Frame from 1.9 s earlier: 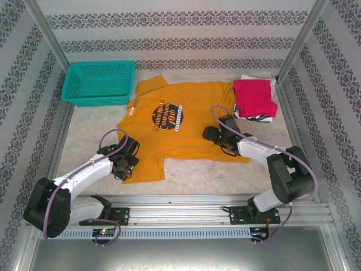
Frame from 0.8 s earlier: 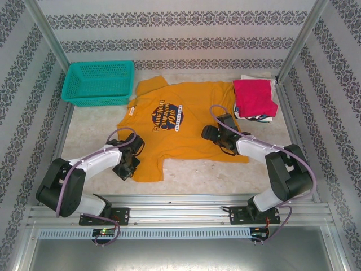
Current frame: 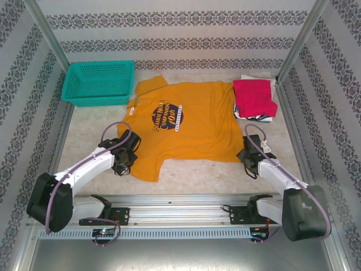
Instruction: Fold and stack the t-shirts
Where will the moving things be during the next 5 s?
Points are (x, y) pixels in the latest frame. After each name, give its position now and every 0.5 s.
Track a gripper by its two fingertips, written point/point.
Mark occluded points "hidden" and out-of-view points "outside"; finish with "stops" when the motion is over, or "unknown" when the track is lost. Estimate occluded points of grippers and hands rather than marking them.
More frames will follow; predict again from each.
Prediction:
orange printed t-shirt: (179, 124) (179, 124) (180, 119) (180, 116) (179, 112) stops
robot's left gripper: (127, 165)/(127, 165) (126, 164)/(126, 164) (124, 141)/(124, 141) (127, 117)/(127, 117) (132, 102)/(132, 102) (127, 99)/(127, 99) (122, 97)/(122, 97) (123, 97)/(123, 97) (121, 99)/(134, 93) (130, 121)/(141, 114) (126, 130)/(137, 123)
robot's right gripper: (244, 155)/(251, 163) (246, 155)/(246, 155) (248, 142)/(248, 142) (246, 126)/(246, 126) (244, 120)/(244, 120) (241, 111)/(241, 111) (237, 107)/(237, 107) (234, 103)/(234, 103) (224, 95)/(237, 100) (199, 119)/(211, 122) (204, 125)/(216, 129)

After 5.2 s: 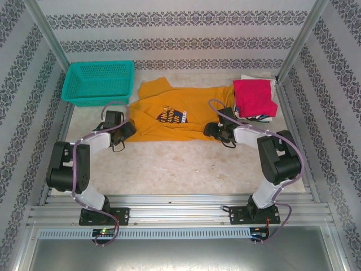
orange printed t-shirt: (179, 114) (180, 119) (178, 120) (175, 122) (173, 124) (173, 124) (173, 124) (173, 124) (173, 124) (173, 125) (172, 133)
robot's left gripper: (121, 137)/(131, 129) (118, 135)/(128, 129) (133, 141)/(136, 139) (120, 150)/(123, 147) (119, 140)/(125, 133) (121, 137)/(126, 131) (129, 129)/(129, 129) (132, 138)/(132, 138) (120, 140)/(128, 128) (131, 131)/(143, 123) (130, 149)/(140, 140)
robot's right gripper: (208, 131)/(219, 136) (204, 134)/(217, 138) (212, 130)/(224, 135) (219, 139)/(231, 146) (212, 134)/(224, 139) (212, 135)/(224, 139) (212, 134)/(224, 139) (211, 135)/(223, 140) (198, 123)/(210, 126) (192, 123)/(204, 126) (199, 142)/(211, 146)

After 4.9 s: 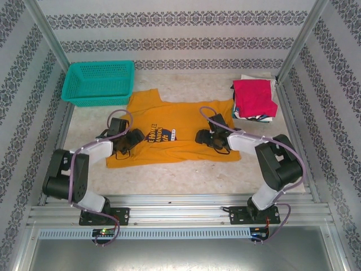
orange printed t-shirt: (173, 132) (171, 138) (171, 141) (170, 144) (170, 146) (170, 146) (170, 146) (170, 146) (176, 144) (181, 143) (182, 143)
robot's left gripper: (130, 146)/(141, 137) (127, 144)/(139, 134) (130, 118)/(138, 111) (133, 134)/(141, 127) (132, 134)/(142, 125) (135, 119)/(142, 114) (139, 113)/(149, 108) (137, 110)/(150, 103) (133, 107)/(146, 99) (137, 115)/(148, 107) (142, 113)/(149, 107)
robot's right gripper: (199, 139)/(211, 142) (199, 141)/(211, 145) (194, 128)/(205, 132) (199, 144)/(211, 148) (198, 149)/(211, 152) (197, 145)/(209, 149) (197, 146)/(209, 150) (194, 141)/(206, 144) (196, 130)/(207, 135) (205, 133)/(216, 139) (207, 123)/(217, 128)

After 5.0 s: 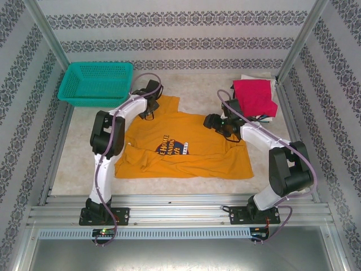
robot's left gripper: (142, 113)/(149, 107) (144, 108)/(150, 103) (142, 109)/(147, 105) (146, 105)/(146, 105) (143, 104)/(143, 103) (132, 107)/(132, 107) (133, 106)/(133, 106) stops
robot's right gripper: (207, 123)/(217, 128) (206, 126)/(216, 131) (206, 126)/(216, 131) (208, 125)/(219, 131) (224, 113)/(234, 120) (220, 109)/(229, 115) (225, 109)/(233, 114) (225, 105)/(234, 109) (225, 107)/(233, 111) (225, 108)/(234, 112) (228, 112)/(229, 112)

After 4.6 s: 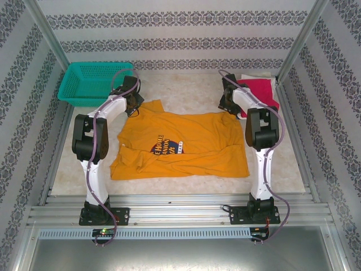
orange printed t-shirt: (179, 144) (179, 144) (178, 142) (178, 141) (177, 146) (177, 151) (177, 153) stops
robot's left gripper: (135, 105)/(135, 105) (135, 105)/(135, 105) (135, 101)/(135, 101) (128, 100)/(128, 99) (126, 117)/(126, 116) (126, 125)/(126, 125) (125, 131)/(125, 131) (123, 134)/(123, 134) (122, 153)/(122, 153) (122, 163)/(123, 163) (114, 163)/(128, 154)
robot's right gripper: (225, 108)/(233, 112) (229, 112)/(229, 112) (231, 105)/(231, 105) (237, 108)/(237, 108) (241, 123)/(241, 123) (246, 139)/(246, 139) (250, 146)/(250, 146) (250, 150)/(250, 150) (247, 151)/(247, 151) (243, 157)/(243, 157) (238, 148)/(252, 154)

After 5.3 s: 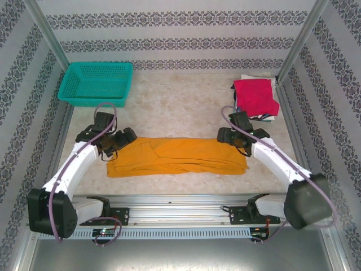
orange printed t-shirt: (177, 156) (190, 146) (204, 135) (210, 130) (209, 129) (209, 126) (208, 126) (193, 130) (179, 133) stops
robot's left gripper: (117, 148)/(133, 138) (147, 143)/(155, 137) (170, 105)/(179, 99) (155, 100)/(169, 93) (146, 115)/(164, 113) (193, 119)/(208, 130) (225, 130)/(234, 144) (202, 135)/(211, 149) (175, 139)/(186, 151) (172, 143)/(183, 156) (166, 137)/(178, 150)
robot's right gripper: (222, 136)/(238, 138) (201, 139)/(214, 140) (217, 134)/(231, 138) (193, 105)/(205, 107) (172, 105)/(183, 106) (198, 97)/(210, 101) (234, 94)/(245, 102) (229, 99)/(240, 106) (189, 98)/(200, 100) (163, 99)/(169, 101) (169, 98)/(175, 101)

